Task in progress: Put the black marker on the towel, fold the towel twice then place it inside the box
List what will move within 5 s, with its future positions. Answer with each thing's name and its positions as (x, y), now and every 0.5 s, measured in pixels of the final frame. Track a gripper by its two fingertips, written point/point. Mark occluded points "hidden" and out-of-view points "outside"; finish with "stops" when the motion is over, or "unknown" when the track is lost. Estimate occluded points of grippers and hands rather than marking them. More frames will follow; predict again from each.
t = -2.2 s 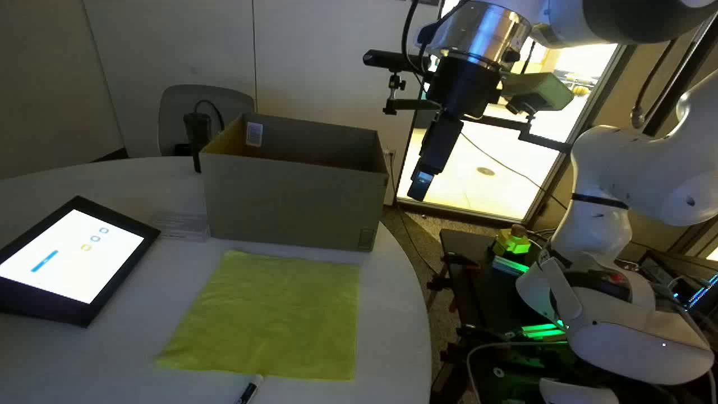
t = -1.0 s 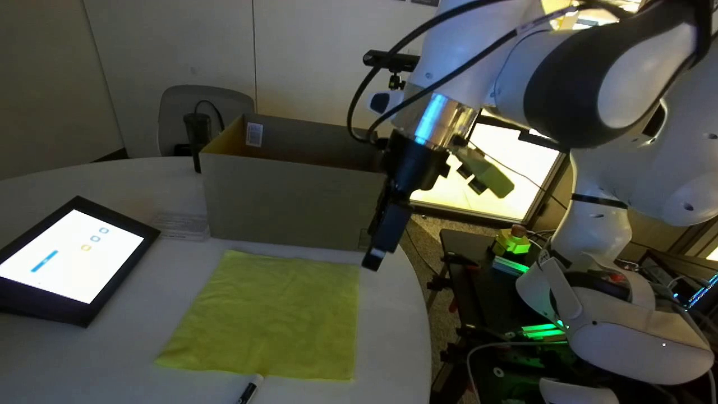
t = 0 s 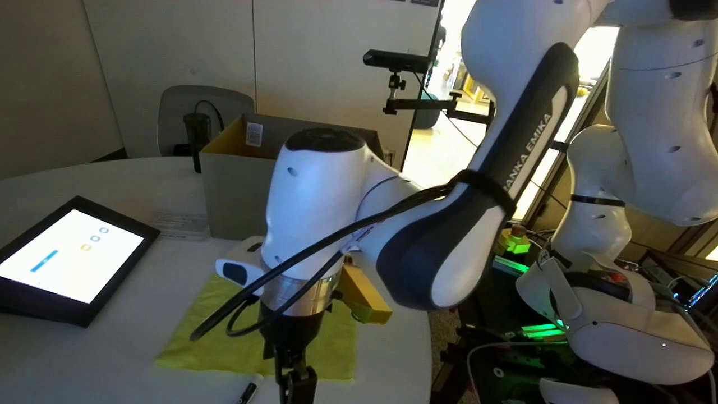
black marker: (249, 393) (249, 393) (249, 393) hidden hidden hidden (242, 392) (243, 392) (243, 393) (243, 394) (262, 356)
gripper: (270, 356)/outside (257, 381)/outside (245, 384)/outside (237, 391)/outside (232, 388)/outside (222, 385)/outside (223, 392)/outside outside outside (227, 400)/outside (262, 353)/(263, 366)

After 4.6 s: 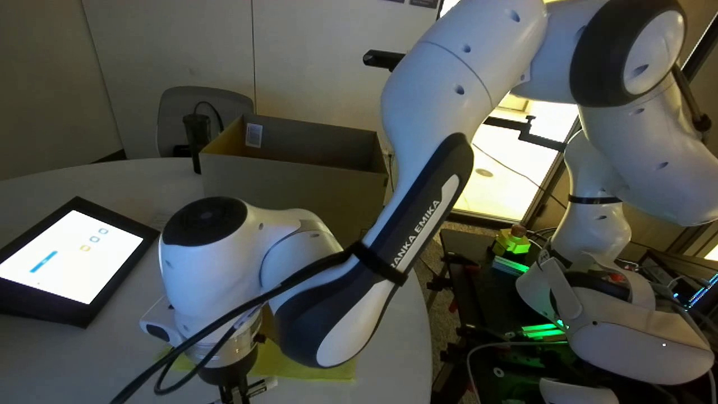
black marker: (243, 394) (267, 347) (284, 310) (294, 301) (299, 305) stops
gripper: (232, 393)/outside (268, 343)/(269, 355) (283, 306)/(280, 316) (294, 296)/(291, 305) (300, 302)/(296, 311) (298, 301)/(293, 313) (300, 287)/(288, 318) (324, 272)/(306, 300) (353, 274)/(331, 296) (356, 276)/(330, 290) (358, 274)/(332, 284)

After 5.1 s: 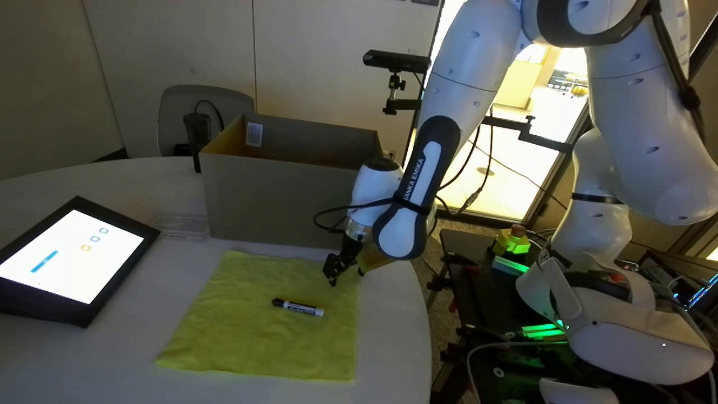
yellow-green towel: (271, 318) (271, 318) (271, 318) (270, 318) (269, 318) (265, 322) (264, 330) (266, 342) (269, 353) (269, 359) (269, 360)
gripper: (359, 274)/(333, 284) (359, 274)/(332, 283) (352, 275)/(332, 282) (338, 279)/(333, 280) (325, 290)/(322, 291) (312, 298)/(309, 299) (303, 323)/(300, 326) (320, 358)/(318, 362) (326, 371)/(325, 376) (322, 381)/(317, 403) (307, 371)/outside

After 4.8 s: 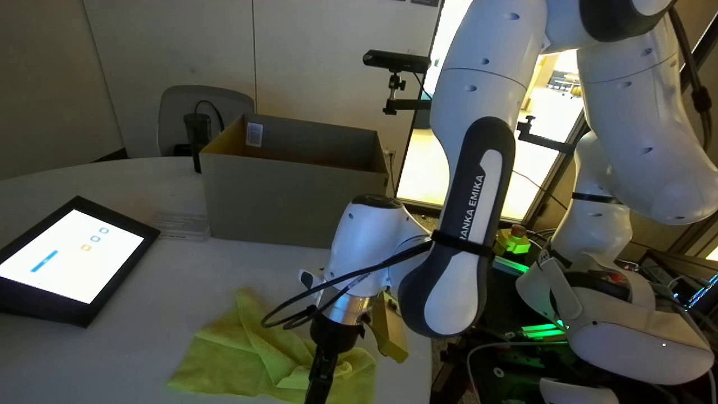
gripper: (315, 378)/outside (295, 356)/(281, 396) (276, 303)/(251, 326) (271, 288)/(242, 309) (269, 301)/(238, 323) (265, 308)/(247, 321) (256, 312)/(250, 316) (243, 317)/(239, 319) (223, 334)/(220, 337) (227, 374)/(217, 385) (248, 363)/(222, 399)

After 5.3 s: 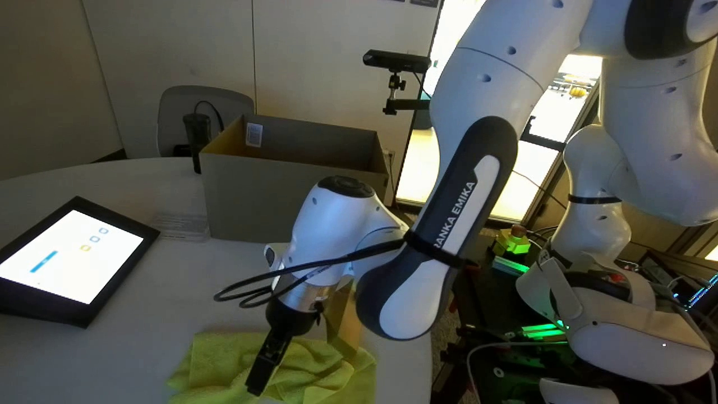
yellow-green towel: (270, 373) (270, 373) (270, 373) (270, 373) (270, 372) (267, 369) (264, 368) (254, 367) (240, 367) (229, 369) (224, 369)
gripper: (276, 348)/(254, 391) (327, 340)/(316, 381) (356, 338)/(347, 378) (363, 338)/(355, 377) (364, 349)/(359, 376) (359, 358)/(358, 364) (352, 354)/(351, 360) (334, 343)/(333, 348) (297, 337)/(295, 342) (267, 345)/(264, 351) (238, 364)/(234, 369)

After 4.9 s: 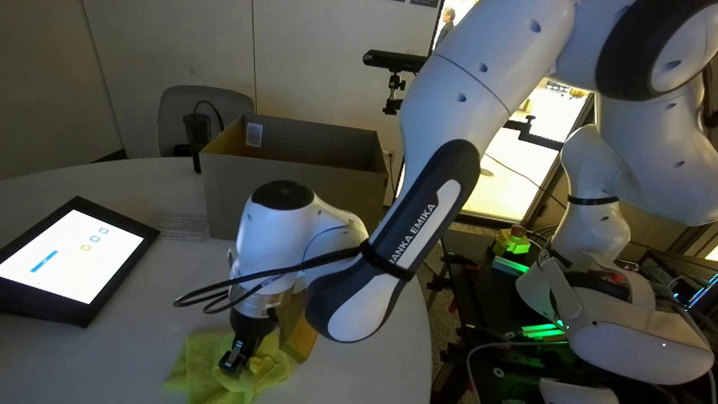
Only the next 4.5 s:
yellow-green towel: (226, 369) (219, 368) (221, 366) (221, 366) (221, 366) (221, 366) (220, 365) (218, 360) (217, 345) (215, 331)
gripper: (246, 361)/(242, 366) (230, 357)/(215, 376) (235, 335)/(200, 377) (255, 318)/(229, 362) (268, 317)/(255, 362) (263, 326)/(251, 372) (251, 337)/(236, 383) (246, 341)/(231, 379) (241, 344)/(234, 359) (239, 321)/(233, 332)

